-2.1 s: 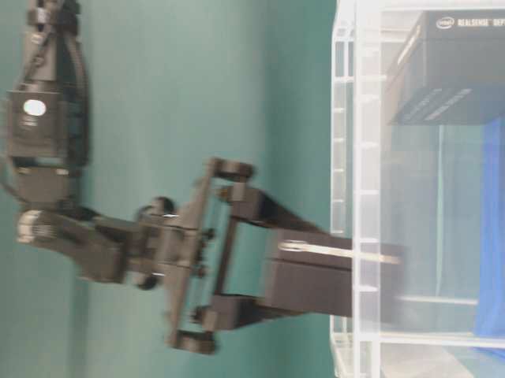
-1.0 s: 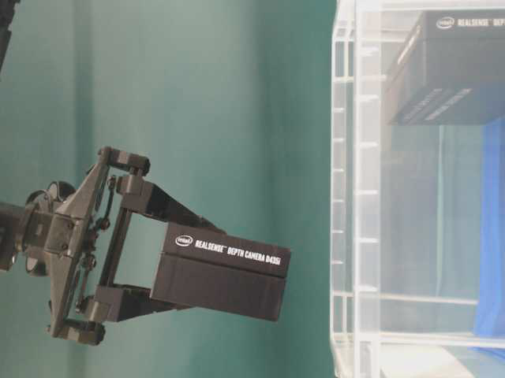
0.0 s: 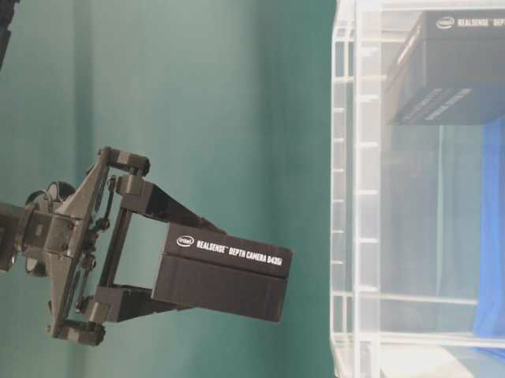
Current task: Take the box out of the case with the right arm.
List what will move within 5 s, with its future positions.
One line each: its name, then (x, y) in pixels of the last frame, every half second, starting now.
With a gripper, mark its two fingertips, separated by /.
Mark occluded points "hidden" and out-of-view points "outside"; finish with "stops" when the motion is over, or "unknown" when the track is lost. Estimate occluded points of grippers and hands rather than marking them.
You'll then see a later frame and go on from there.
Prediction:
black RealSense camera box: (223, 272) (223, 272) (223, 272) (219, 274) (207, 279) (173, 293) (155, 300) (190, 306) (264, 326) (354, 324) (447, 317)
black robot gripper: (226, 234)/(208, 306) (226, 234)/(208, 306) (226, 234)/(208, 306) (224, 233)/(204, 310) (217, 230)/(194, 321) (201, 229)/(170, 348) (191, 228)/(156, 363) (212, 228)/(181, 364) (260, 232)/(239, 372) (351, 240)/(338, 375) (450, 248)/(445, 376)

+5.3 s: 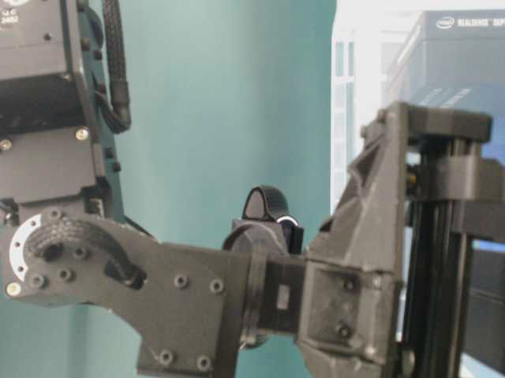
black robot gripper: (503, 252)/(503, 376) (464, 244)/(457, 374) (423, 236)/(409, 369) (382, 228)/(361, 365) outside outside outside outside outside outside outside

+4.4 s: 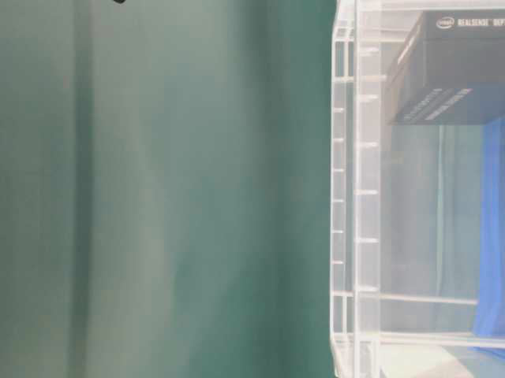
black robot gripper: outside outside outside (297, 4)/(289, 55) (303, 43)/(294, 110) (305, 47)/(296, 113) (305, 47)/(296, 113) (305, 47)/(296, 113) (307, 48)/(298, 113) (331, 48)/(322, 115) (376, 47)/(370, 119)

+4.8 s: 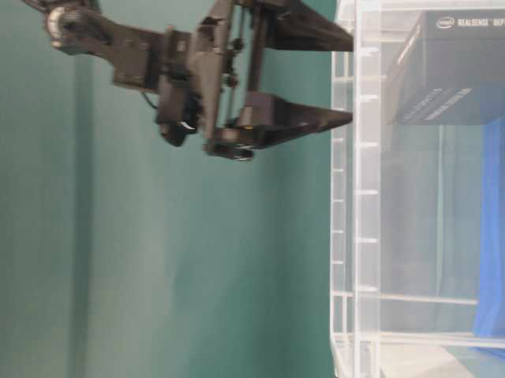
black RealSense camera box: (461, 69) (461, 73) (461, 72) (461, 70) (434, 68) (363, 66) (292, 64) (270, 57) stops
black robot gripper: (362, 47)/(355, 117) (400, 47)/(395, 123) (423, 49)/(419, 119) (423, 50)/(419, 113) (397, 48)/(393, 113) (329, 46)/(324, 111) (261, 45)/(255, 109) (239, 38)/(235, 103) stops

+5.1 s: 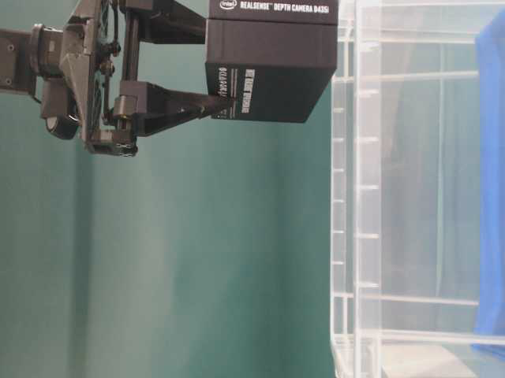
black RealSense camera box: (270, 57) (268, 54) (267, 12) (254, 0) (253, 0) (375, 0) hidden hidden hidden hidden hidden
black robot gripper: (238, 38)/(234, 102) (235, 35)/(231, 102) (224, 0)/(219, 57) (201, 0)/(200, 0) (201, 0)/(200, 2) (330, 0)/(328, 0) (495, 0)/(491, 0) (503, 0)/(503, 0) (503, 0)/(503, 0) outside outside

